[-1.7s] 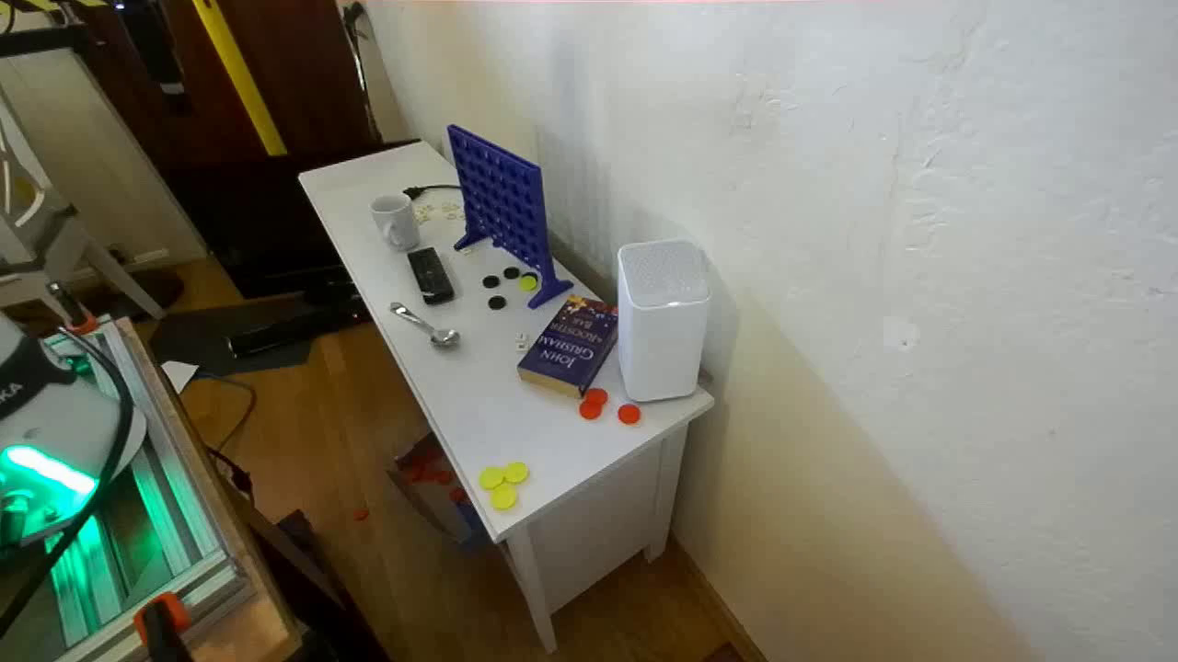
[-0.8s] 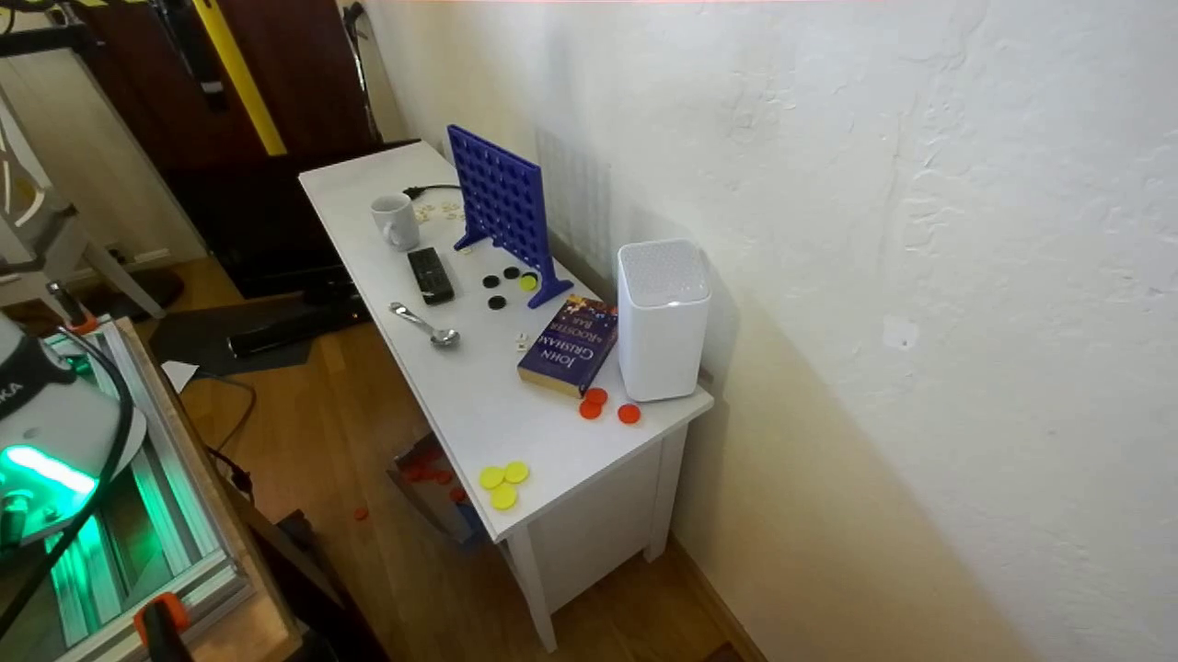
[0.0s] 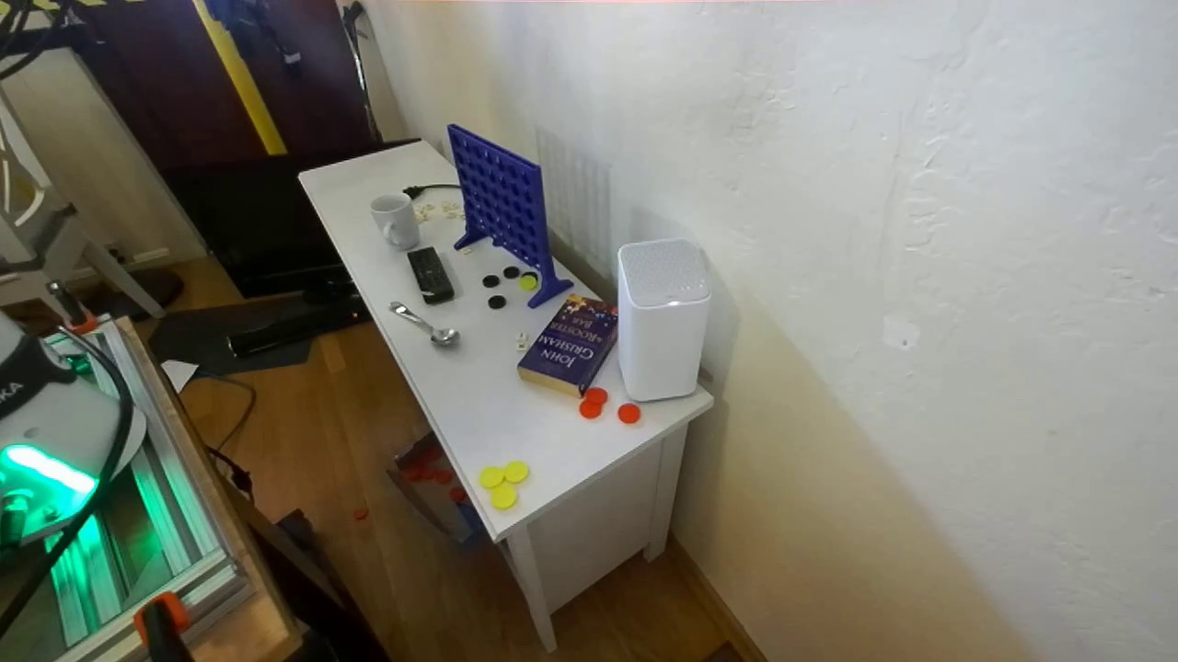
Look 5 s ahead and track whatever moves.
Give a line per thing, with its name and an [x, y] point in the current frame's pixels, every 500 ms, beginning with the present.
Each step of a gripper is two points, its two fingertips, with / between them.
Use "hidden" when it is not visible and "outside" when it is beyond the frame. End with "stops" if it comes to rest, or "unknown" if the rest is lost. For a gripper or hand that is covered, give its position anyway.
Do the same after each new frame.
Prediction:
gripper: [297, 77]/[255, 57] [335, 71]/[289, 65] [352, 93]/[307, 91] [354, 120]/[310, 118] [355, 118]/[311, 115] [359, 141]/[314, 140] [370, 164]/[337, 169] [369, 181]/[358, 183] [372, 199]/[371, 200] [373, 203]/[372, 203] [370, 214]/[370, 214]

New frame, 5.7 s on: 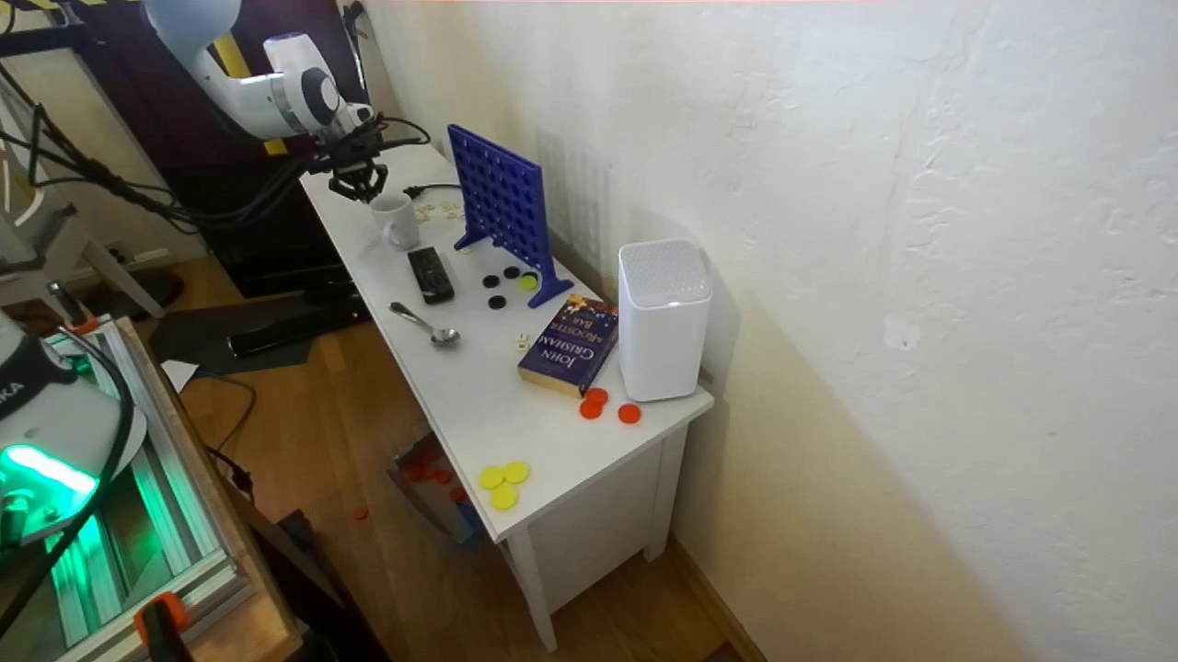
gripper: [376, 210]/[376, 210] [381, 217]/[381, 217] [382, 216]/[382, 216] [375, 217]/[375, 217] [371, 220]/[370, 221] [363, 229]/[363, 229] [358, 239]/[357, 239] [358, 238]/[358, 238] [359, 236]/[359, 236] [363, 234]/[362, 234] [362, 219]/[361, 219]

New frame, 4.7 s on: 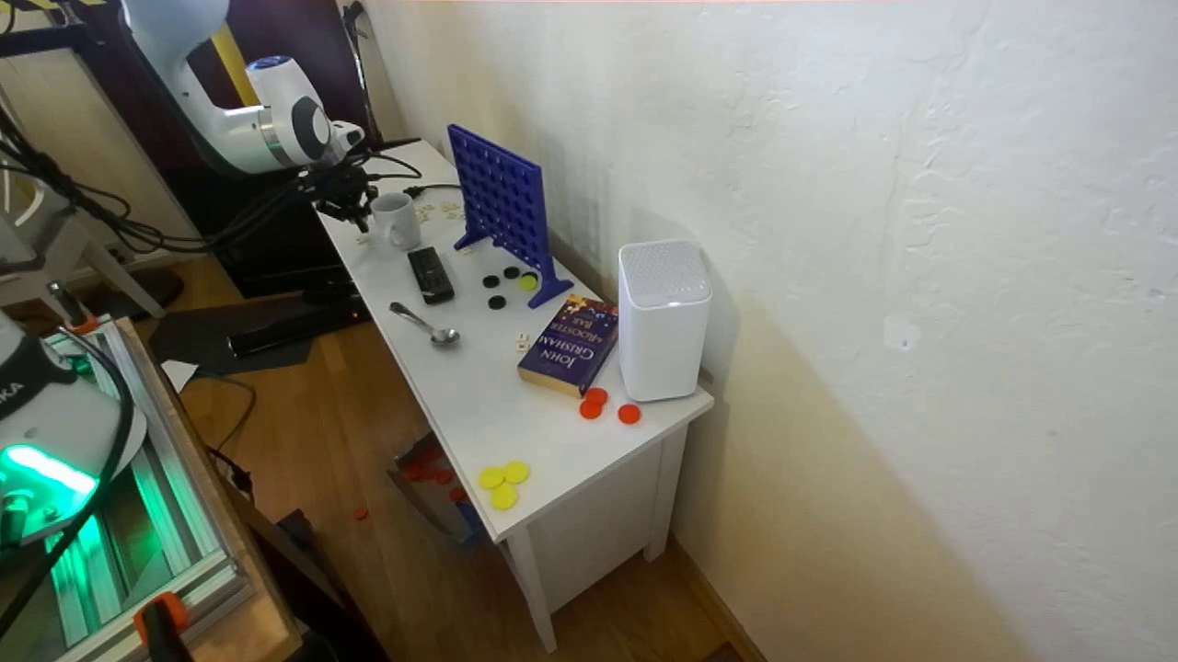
gripper: [365, 229]/[364, 229] [356, 214]/[355, 214] [359, 214]/[342, 221] [369, 207]/[333, 223] [370, 206]/[332, 224] [370, 211]/[334, 230] [366, 219]/[346, 231] [367, 229]/[347, 241] stops

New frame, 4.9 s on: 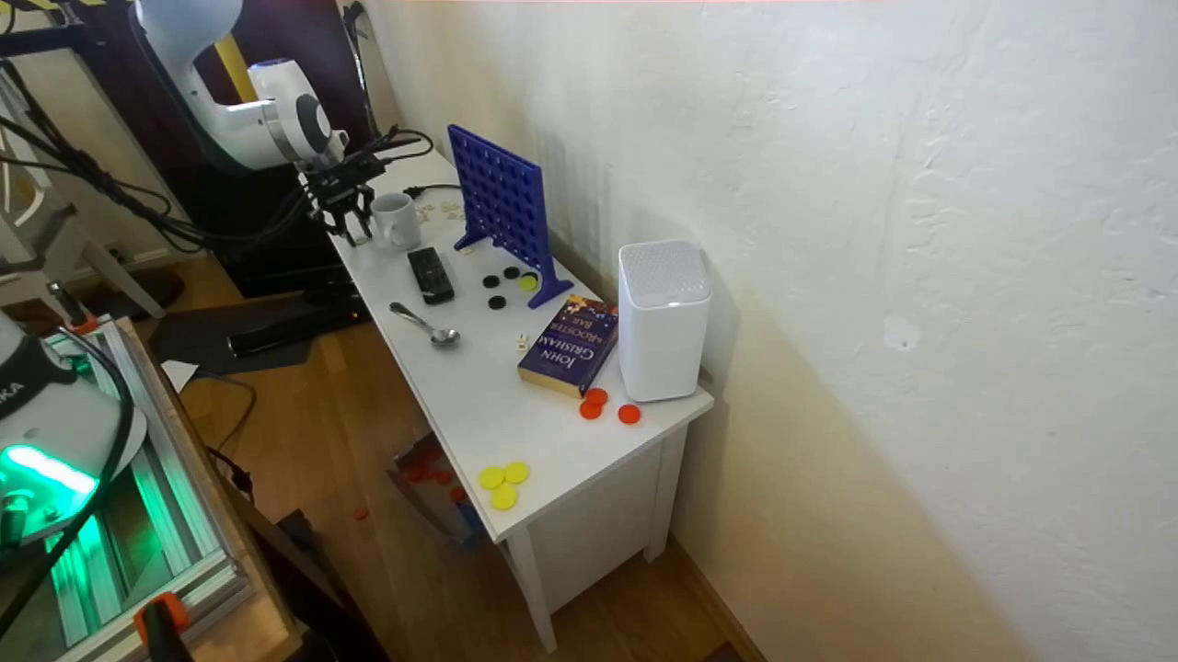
small white die: [363, 237] [362, 238] [354, 213] [346, 181] [356, 169] [386, 185] [390, 191] [443, 224] [483, 273] [499, 302] [508, 313]
gripper: [368, 234]/[353, 243] [364, 237]/[353, 243] [363, 233]/[356, 237] [340, 182]/[330, 185] [366, 164]/[355, 165] [397, 190]/[386, 190] [392, 190]/[381, 190] [452, 224]/[443, 221] [483, 277]/[476, 272] [497, 303]/[492, 296] [509, 315]/[504, 308]

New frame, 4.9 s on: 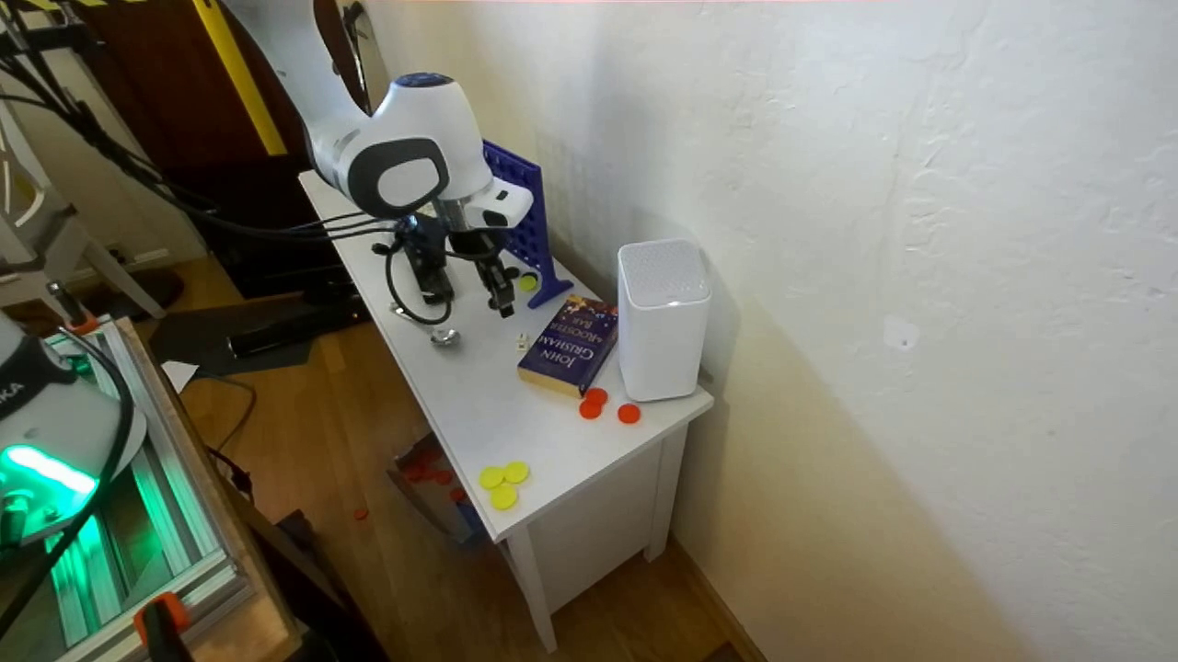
small white die: [506, 313] [517, 318] [526, 327] [532, 333] [531, 335] [521, 335] [506, 340] [499, 342] stops
gripper: [507, 313]/[503, 307] [517, 318]/[514, 311] [527, 328]/[525, 321] [537, 332]/[535, 325] [535, 336]/[533, 328] [525, 334]/[524, 327] [508, 342]/[507, 335] stops

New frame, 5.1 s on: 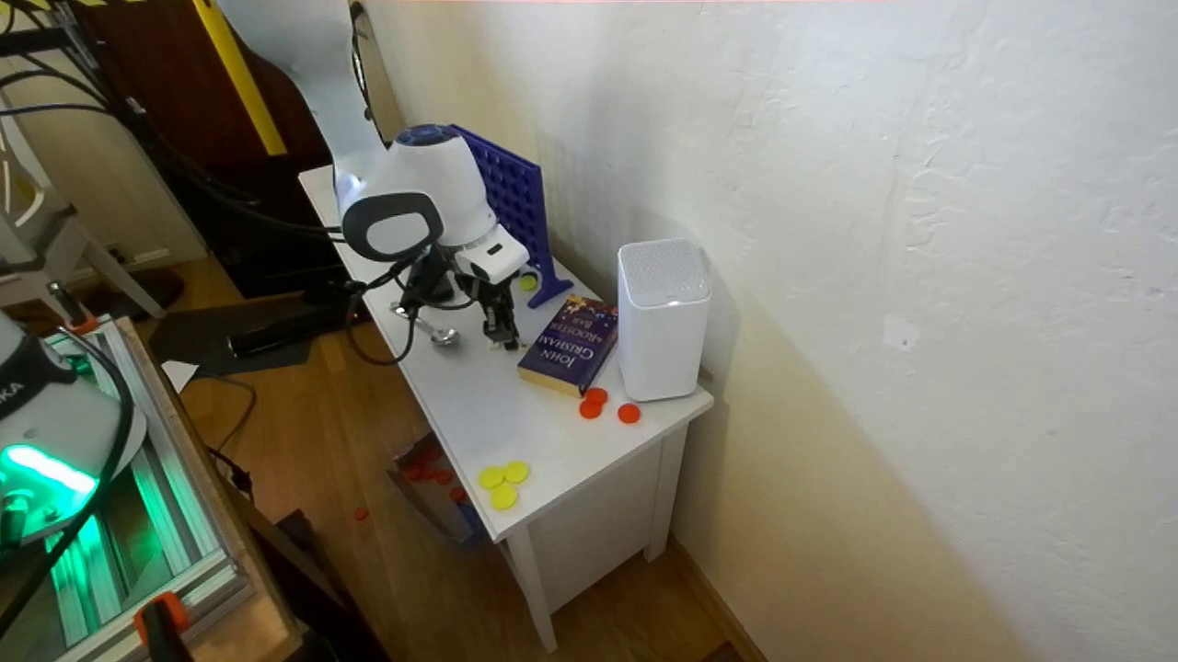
gripper: [512, 346]/[512, 338] [514, 343]/[514, 334] [513, 342]/[514, 333] [511, 345]/[514, 336] [511, 354]/[516, 345] [520, 356]/[525, 348] [527, 352]/[531, 343] [520, 343]/[525, 335] [512, 333]/[515, 325] [511, 319]/[514, 310] [516, 335]/[520, 327]

